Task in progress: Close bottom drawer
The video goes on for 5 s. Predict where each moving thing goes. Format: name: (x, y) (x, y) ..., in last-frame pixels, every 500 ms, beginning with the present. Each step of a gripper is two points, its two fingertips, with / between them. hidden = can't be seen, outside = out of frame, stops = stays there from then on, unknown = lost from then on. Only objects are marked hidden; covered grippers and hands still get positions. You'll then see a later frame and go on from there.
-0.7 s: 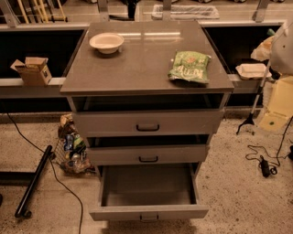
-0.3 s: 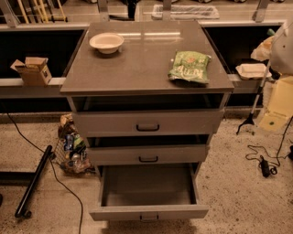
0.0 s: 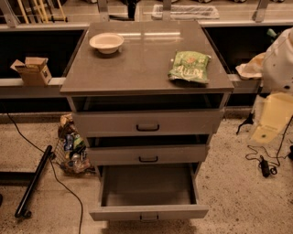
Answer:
robot gripper with yellow fingers: (237, 69)/(255, 142) (217, 108)/(231, 175) (203, 131)/(215, 194) (192, 144)/(203, 203) (181, 158)/(189, 213) (171, 173)/(177, 224) (166, 181)/(171, 229) (163, 185)/(169, 232) (162, 189)/(168, 232) (163, 208)/(167, 232) (167, 223)/(169, 232)

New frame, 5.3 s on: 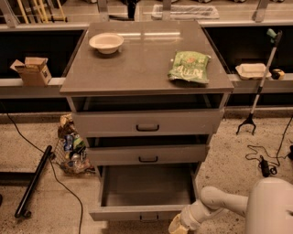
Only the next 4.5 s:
grey drawer with black handle: (149, 192) (149, 192) (149, 192) (149, 192) (149, 191) (148, 185) (148, 179) (148, 174) (148, 171) (148, 168)
robot gripper with yellow fingers: (170, 229)/(172, 232) (170, 225)/(172, 230) (170, 223)/(172, 228) (169, 223)/(172, 227) (169, 218)/(171, 232) (170, 206)/(177, 232) (165, 197)/(172, 225) (160, 190)/(166, 211) (162, 185)/(165, 197) (169, 177)/(174, 205)

